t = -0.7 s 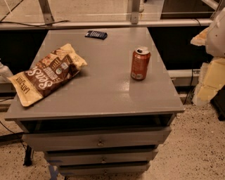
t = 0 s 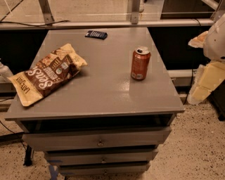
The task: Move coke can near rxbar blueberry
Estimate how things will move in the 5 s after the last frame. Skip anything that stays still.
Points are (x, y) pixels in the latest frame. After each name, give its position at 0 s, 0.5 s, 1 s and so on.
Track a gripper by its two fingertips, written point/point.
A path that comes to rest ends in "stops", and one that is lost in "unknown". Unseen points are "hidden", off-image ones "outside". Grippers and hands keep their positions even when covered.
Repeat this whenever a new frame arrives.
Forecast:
red coke can: (140, 64) (140, 64) (140, 64) (140, 64) (140, 64) (140, 63) (141, 63) (142, 61) (143, 59) (141, 54) (135, 42)
robot gripper with yellow fingers: (192, 101)/(189, 44) (175, 92)/(183, 43) (158, 82)/(177, 42) (147, 76)/(168, 46) (137, 75)/(157, 52) (133, 70)/(148, 51) (129, 65)/(139, 50) (132, 62)/(137, 51) (133, 59)/(137, 49) (132, 53)/(135, 44) (126, 42)/(130, 34)

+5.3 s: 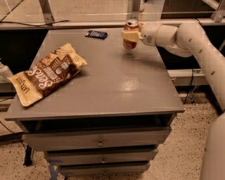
red coke can: (131, 34) (124, 34) (117, 33) (112, 32) (111, 32) stops
robot gripper with yellow fingers: (122, 34)/(126, 27) (116, 32)/(120, 26) (109, 31)/(113, 25) (104, 30)/(108, 24) (103, 29)/(107, 24) (101, 29)/(105, 23) (101, 29)/(105, 23) (101, 31)/(108, 22) (100, 36)/(112, 20) (109, 36)/(122, 19) (121, 34)/(134, 13)

